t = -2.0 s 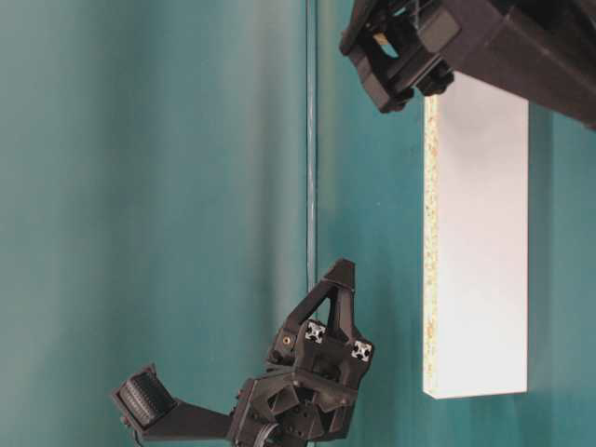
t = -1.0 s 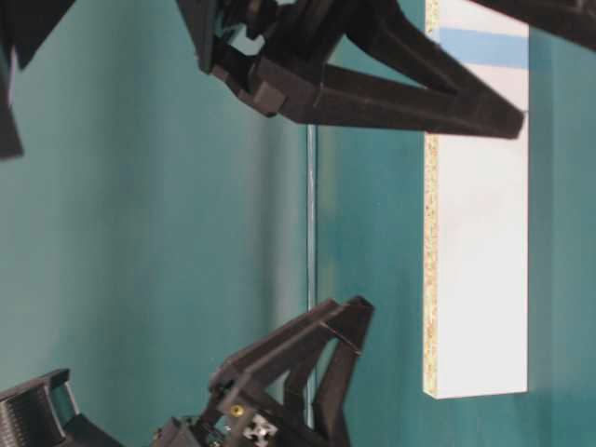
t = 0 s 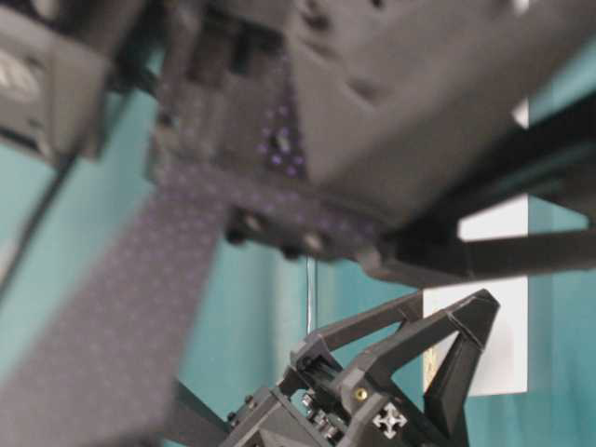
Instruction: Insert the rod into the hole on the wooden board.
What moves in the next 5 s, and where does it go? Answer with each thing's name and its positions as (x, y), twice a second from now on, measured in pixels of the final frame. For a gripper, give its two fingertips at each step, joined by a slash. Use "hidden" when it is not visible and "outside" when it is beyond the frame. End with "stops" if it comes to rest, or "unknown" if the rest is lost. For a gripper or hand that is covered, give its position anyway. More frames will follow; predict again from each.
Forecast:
short wooden dowel rod: hidden hidden hidden hidden hidden hidden hidden hidden hidden (449, 313) (317, 296)
left gripper: (494, 296)/(431, 292) (495, 296)/(432, 292) (497, 291)/(433, 286) (498, 288)/(434, 281) stops
right gripper: (594, 233)/(594, 247) (594, 280)/(594, 284) (594, 300)/(594, 292) (594, 317)/(594, 298) (594, 317)/(594, 299) (594, 316)/(594, 303) (594, 312)/(594, 303) (594, 308)/(594, 303) (550, 324)/(544, 309) (492, 345)/(478, 318) (319, 340)/(312, 305)

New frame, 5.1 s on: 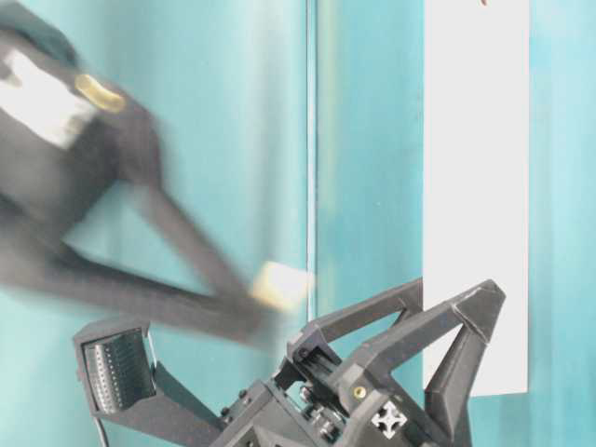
short wooden dowel rod: (272, 291) (230, 125) (226, 110) (248, 93) (262, 79) (273, 40) (296, 20) (354, 50) (391, 60) (415, 65) (418, 57)
left gripper: (499, 287)/(434, 280) (503, 295)/(437, 290) (499, 290)/(438, 289) (493, 292)/(449, 291) (487, 291)/(460, 291) (486, 292)/(460, 292) (486, 293)/(460, 293) (487, 293)/(460, 293) (488, 296)/(461, 296) stops
right gripper: (268, 335)/(264, 300) (212, 161)/(219, 142) (203, 141)/(213, 125) (223, 121)/(234, 107) (238, 105)/(249, 92) (250, 63)/(261, 51) (274, 37)/(284, 27) (334, 67)/(344, 57) (370, 76)/(380, 67) (391, 84)/(404, 73) (396, 76)/(408, 66)

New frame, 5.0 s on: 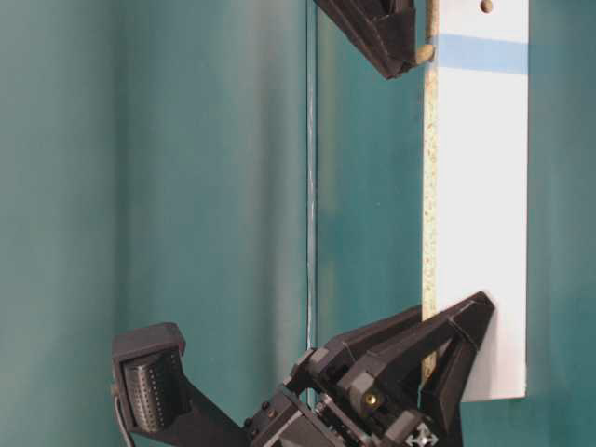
short wooden dowel rod: (418, 57) (421, 62) (417, 55) (415, 47) (414, 41) (415, 46) (413, 54) (411, 62) (414, 62) (418, 61) (427, 57)
right gripper: (396, 75)/(408, 65) (403, 88)/(414, 77) (393, 73)/(406, 63) (390, 59)/(404, 50) (390, 49)/(404, 41) (390, 59)/(403, 51) (388, 69)/(401, 60) (385, 78)/(399, 70) (389, 77)/(403, 69) (394, 74)/(408, 66) (406, 65)/(420, 57)

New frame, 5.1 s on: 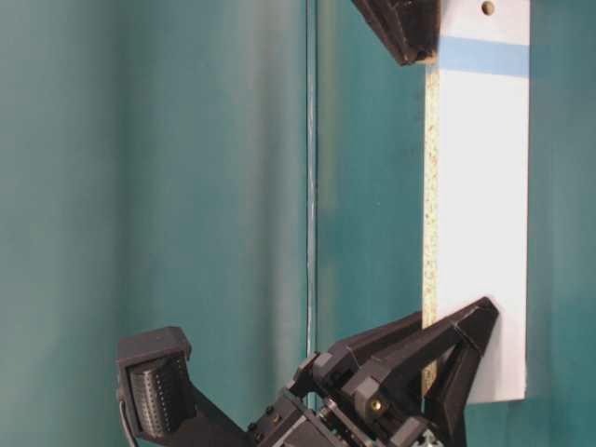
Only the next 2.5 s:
white wooden board with blue tape: (477, 198) (478, 205) (480, 210) (481, 202) stops
left gripper: (494, 304)/(467, 304) (497, 311)/(469, 310) (502, 313)/(473, 312) (504, 309)/(475, 308) (506, 311)/(476, 310) (514, 307)/(459, 300)
right gripper: (408, 63)/(422, 55) (420, 72)/(432, 63) (422, 76)/(434, 69) (423, 65)/(435, 58) (397, 44)/(404, 35) (363, 25)/(367, 16)

